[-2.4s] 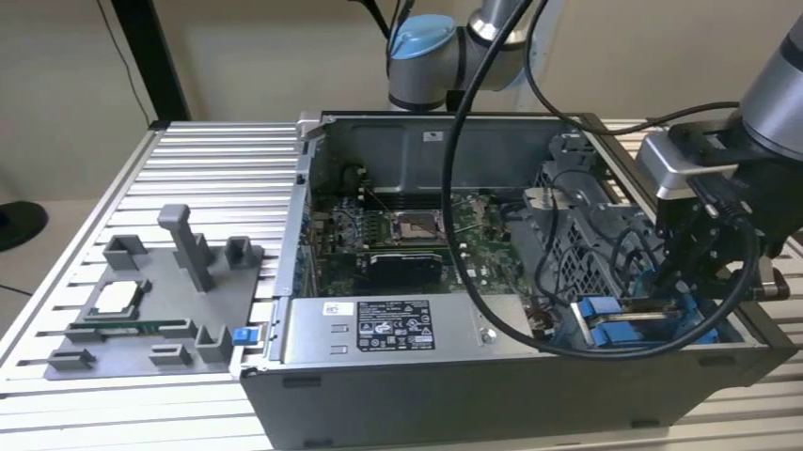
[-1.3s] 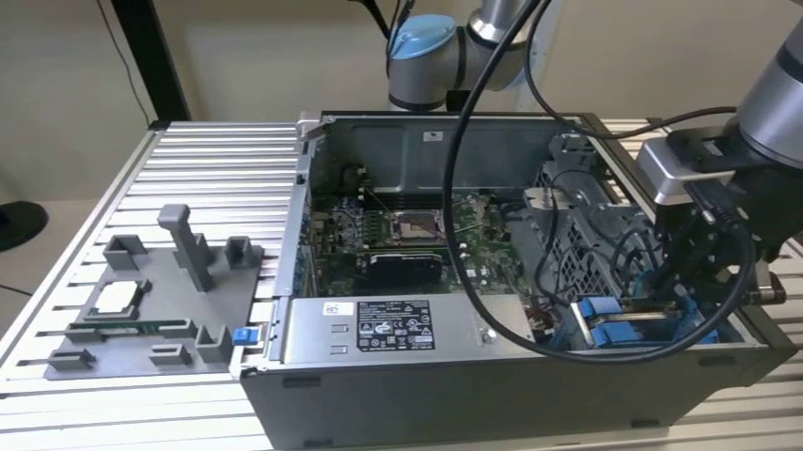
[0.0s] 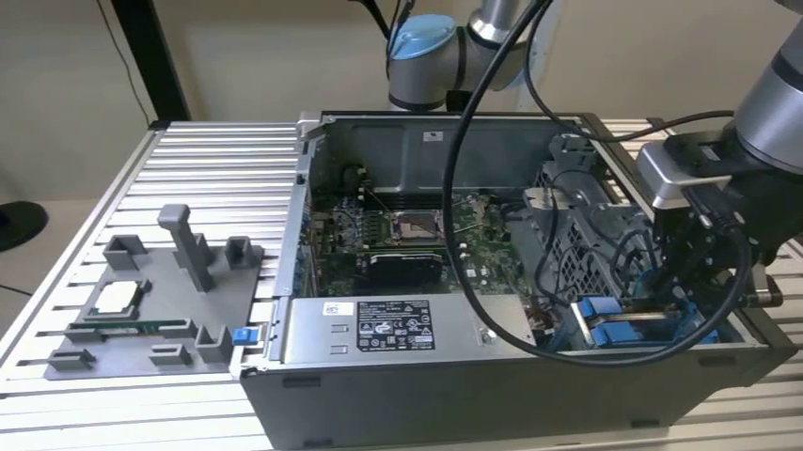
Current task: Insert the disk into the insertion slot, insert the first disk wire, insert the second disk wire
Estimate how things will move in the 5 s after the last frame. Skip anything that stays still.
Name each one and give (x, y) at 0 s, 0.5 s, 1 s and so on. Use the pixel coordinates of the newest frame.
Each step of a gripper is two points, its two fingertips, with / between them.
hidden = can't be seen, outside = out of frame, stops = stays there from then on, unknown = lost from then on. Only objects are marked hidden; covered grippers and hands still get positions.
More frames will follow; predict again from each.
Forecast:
gripper: (663, 293)/(663, 293) (661, 295)/(661, 295) (658, 299)/(658, 299) (646, 251)/(691, 329) (654, 239)/(702, 317) (663, 225)/(714, 304) (669, 215)/(723, 295) (670, 215)/(724, 294) (675, 215)/(730, 294) (683, 214)/(739, 293) (687, 214)/(744, 292)

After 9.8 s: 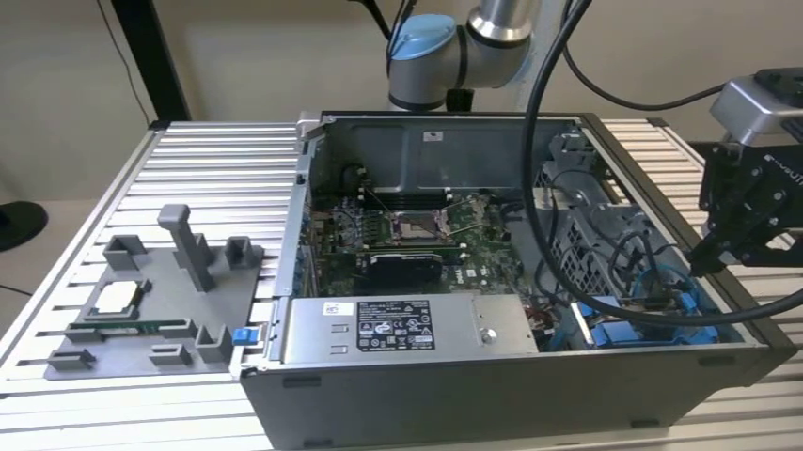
gripper: (687, 219)/(744, 295) (692, 232)/(731, 285) (703, 260)/(703, 260) (703, 259)/(703, 259) (687, 215)/(744, 291) (689, 215)/(747, 292) (692, 216)/(751, 293) (696, 217)/(754, 294) stops

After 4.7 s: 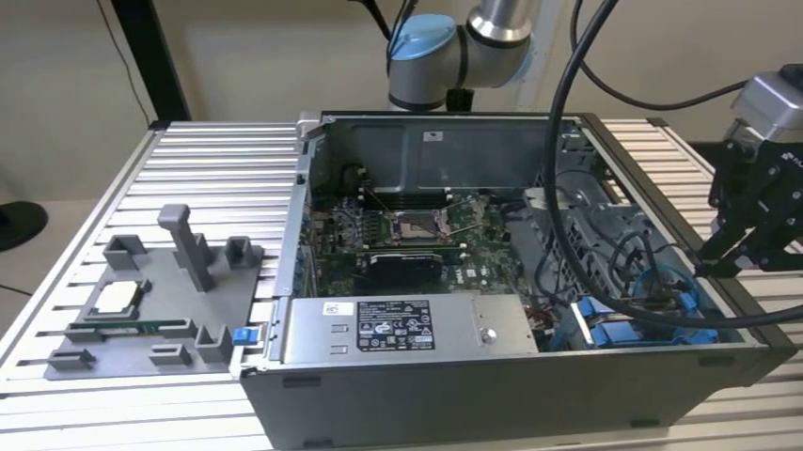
gripper: (698, 219)/(757, 296) (698, 220)/(757, 297) (694, 221)/(751, 299) (691, 223)/(746, 301) (703, 268)/(703, 268) (702, 269)/(702, 269) (702, 269)/(702, 269) (687, 225)/(741, 302) (687, 225)/(741, 302) (702, 269)/(702, 269) (702, 269)/(702, 269)

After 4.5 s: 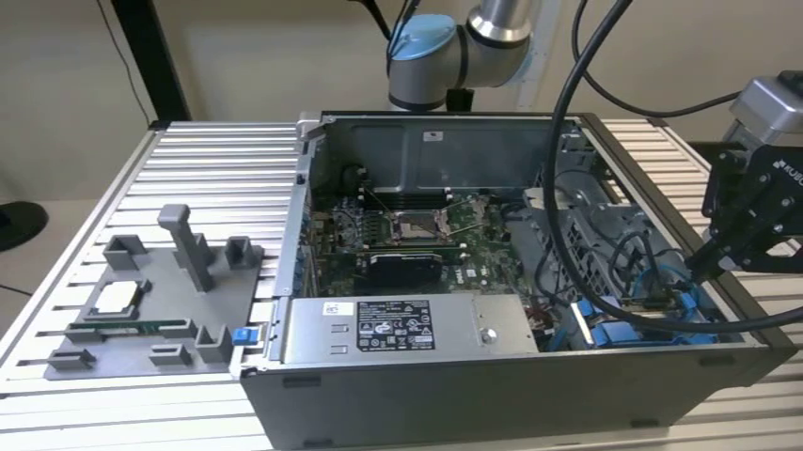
gripper: (702, 269)/(702, 269) (702, 269)/(702, 269) (702, 269)/(702, 269) (702, 269)/(702, 269) (688, 225)/(742, 302) (695, 224)/(750, 302) (699, 224)/(754, 301) (697, 225)/(752, 302) (711, 269)/(711, 269) stops

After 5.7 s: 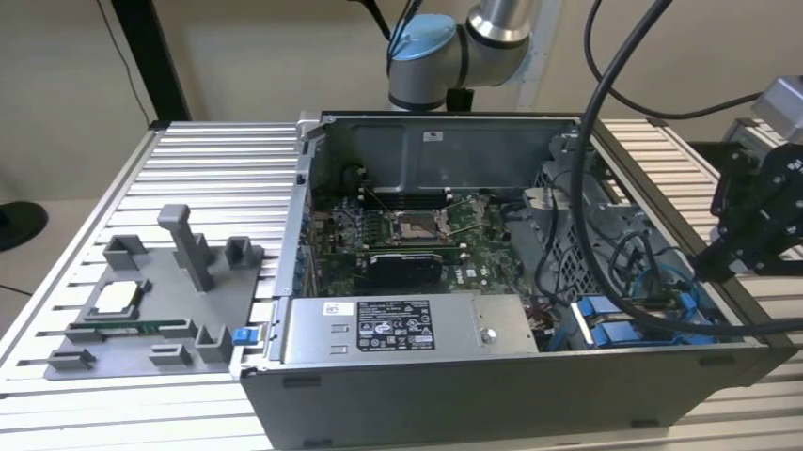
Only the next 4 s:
gripper: (695, 226)/(749, 303) (696, 226)/(750, 304) (710, 271)/(710, 271) (711, 272)/(711, 272) (713, 266)/(713, 266) (704, 257)/(704, 257) (690, 255)/(690, 255) (672, 255)/(672, 255) (655, 256)/(655, 256)

